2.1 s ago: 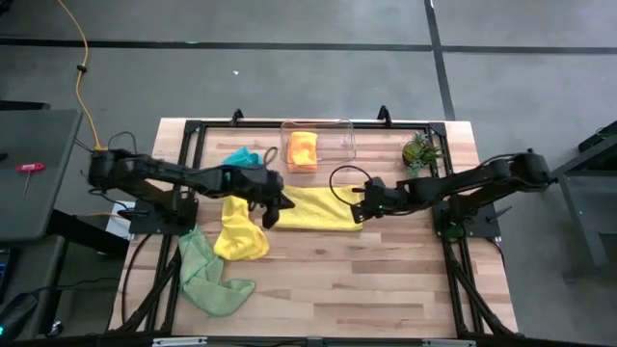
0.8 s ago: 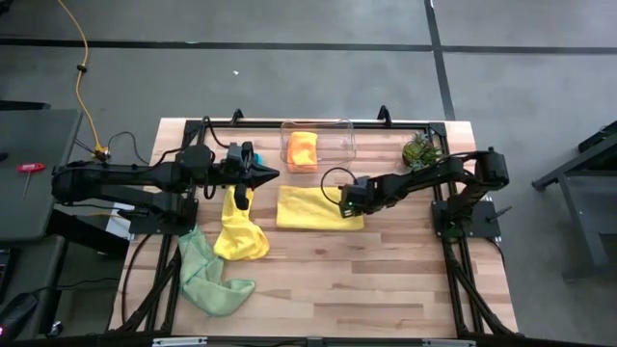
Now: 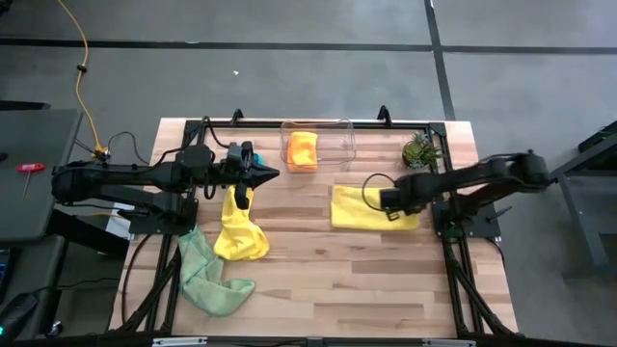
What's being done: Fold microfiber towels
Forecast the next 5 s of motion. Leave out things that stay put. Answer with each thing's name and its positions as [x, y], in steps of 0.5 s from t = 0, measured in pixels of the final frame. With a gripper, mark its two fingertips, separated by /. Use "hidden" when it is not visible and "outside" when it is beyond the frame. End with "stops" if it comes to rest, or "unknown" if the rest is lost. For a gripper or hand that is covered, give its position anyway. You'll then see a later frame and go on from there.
pale yellow microfiber towel: [375, 208] [375, 208] [362, 207] [358, 208] [358, 208] [358, 208] [358, 208] [360, 204] [365, 192] [360, 159] [351, 141]
robot's left gripper: [279, 173]/[279, 173] [279, 169]/[279, 169] [279, 169]/[279, 169] [279, 169]/[279, 169] [279, 170]/[279, 170] [279, 170]/[279, 170] [279, 166]/[279, 166] [279, 166]/[279, 166] [260, 145]/[260, 145] [250, 139]/[250, 139] [251, 139]/[251, 139]
robot's right gripper: [412, 207]/[412, 207] [396, 205]/[396, 205] [371, 196]/[371, 196] [357, 204]/[357, 204] [345, 201]/[351, 201] [372, 194]/[382, 194] [371, 208]/[382, 207] [370, 211]/[378, 211] [377, 199]/[377, 199] [366, 161]/[366, 161] [351, 124]/[351, 124]

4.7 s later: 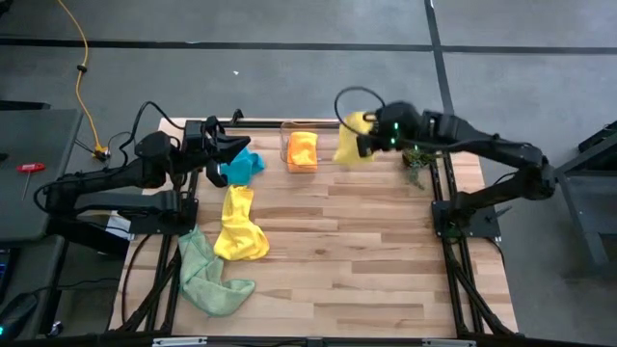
pale yellow microfiber towel: [356, 140] [348, 142] [341, 145] [328, 140] [319, 135] [326, 143] [333, 144] [336, 146] stops
robot's right gripper: [361, 139]/[361, 139] [343, 129]/[343, 129] [330, 139]/[330, 139] [338, 137]/[338, 137] [319, 129]/[319, 129] [337, 146]/[337, 146] [347, 147]/[347, 147] [347, 148]/[348, 148] [346, 144]/[353, 141] [338, 148]/[340, 146] [342, 160]/[342, 159]

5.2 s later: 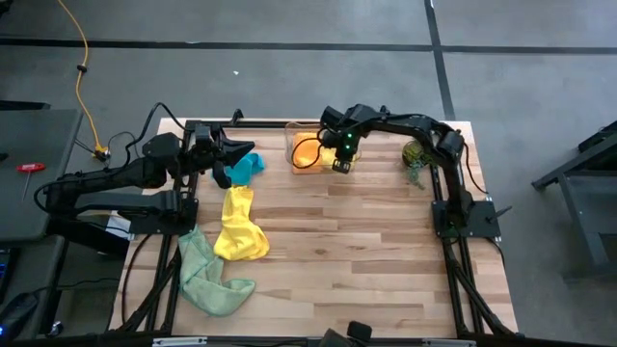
robot's left gripper: [255, 144]/[255, 144] [254, 144]/[254, 144] [255, 144]/[255, 144] [255, 144]/[255, 144] [255, 145]/[255, 145] [254, 144]/[254, 144] [255, 144]/[255, 144] [255, 145]/[255, 145] [258, 154]/[258, 154] [262, 169]/[262, 169] [273, 194]/[273, 200]
robot's right gripper: [342, 162]/[342, 162] [345, 160]/[345, 160] [333, 139]/[333, 139] [321, 147]/[321, 147] [325, 141]/[325, 141] [326, 159]/[326, 159] [330, 168]/[330, 168] [333, 148]/[333, 148] [336, 163]/[336, 163] stops

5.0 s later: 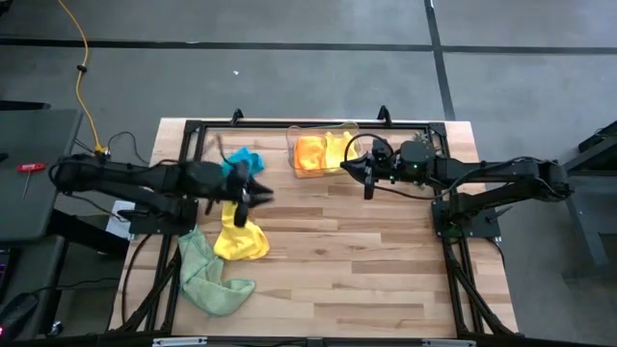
bright yellow microfiber towel: [240, 227] [240, 227] [240, 227] [240, 227] [241, 225] [308, 221] [316, 232] stops
robot's left gripper: [273, 194]/[273, 200] [269, 243]/[268, 255] [266, 250]/[266, 259] [268, 249]/[269, 257] [277, 242]/[277, 242] [302, 199]/[302, 199] [295, 189]/[295, 189] [279, 204]/[279, 204] stops
robot's right gripper: [340, 165]/[340, 165] [341, 168]/[341, 168] [342, 171]/[342, 171] [342, 171]/[342, 171] [342, 171]/[342, 171] [342, 171]/[342, 171] [342, 171]/[342, 171] [336, 193]/[336, 193] [314, 260]/[313, 248] [291, 276]/[294, 264] [296, 272]/[299, 263]

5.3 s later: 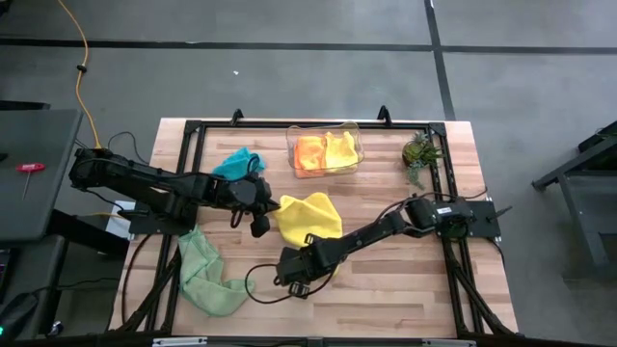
bright yellow microfiber towel: [311, 231] [311, 231] [311, 231] [311, 231] [311, 231] [311, 231] [311, 231] [311, 218] [316, 200] [323, 188] [320, 176]
robot's left gripper: [279, 207]/[279, 207] [281, 207]/[281, 207] [281, 207]/[281, 207] [281, 207]/[281, 207] [281, 207]/[281, 207] [281, 207]/[281, 207] [278, 209]/[278, 209] [273, 179]/[273, 179] [270, 168]/[270, 168] [268, 155]/[268, 155] [258, 132]/[258, 132]
robot's right gripper: [299, 272]/[302, 263] [297, 272]/[300, 263] [296, 271]/[299, 262] [297, 269]/[300, 260] [296, 269]/[299, 261] [294, 270]/[298, 261] [300, 261]/[300, 260] [331, 232]/[331, 232] [376, 184]/[376, 184] [389, 163]/[389, 163] [381, 155]/[381, 155]

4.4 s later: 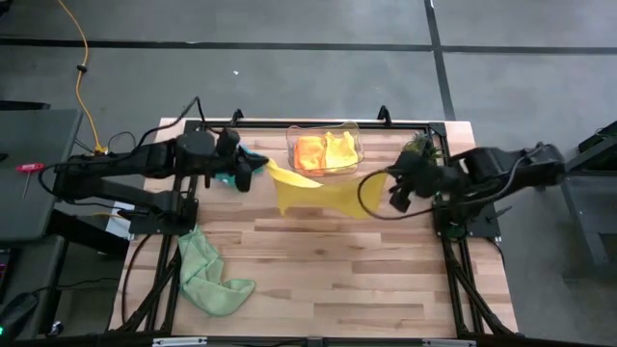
bright yellow microfiber towel: [324, 191] [321, 179] [316, 182] [314, 207] [318, 230] [315, 216] [309, 190] [313, 218] [314, 238] [317, 238] [320, 237]
robot's left gripper: [268, 160]/[268, 160] [261, 137]/[261, 137] [250, 148]/[250, 148] [257, 200]/[257, 200] [255, 248]/[255, 248] [254, 188]/[254, 188] [239, 168]/[239, 168] [258, 231]/[258, 231] [251, 270]/[251, 270] [260, 259]/[260, 259] [268, 238]/[268, 238]
robot's right gripper: [386, 169]/[386, 169] [383, 156]/[383, 156] [375, 163]/[375, 163] [364, 201]/[364, 201] [371, 260]/[371, 260] [382, 205]/[382, 205] [379, 194]/[379, 194] [369, 255]/[369, 254] [372, 287]/[372, 287] [377, 273]/[377, 273] [384, 241]/[384, 241]

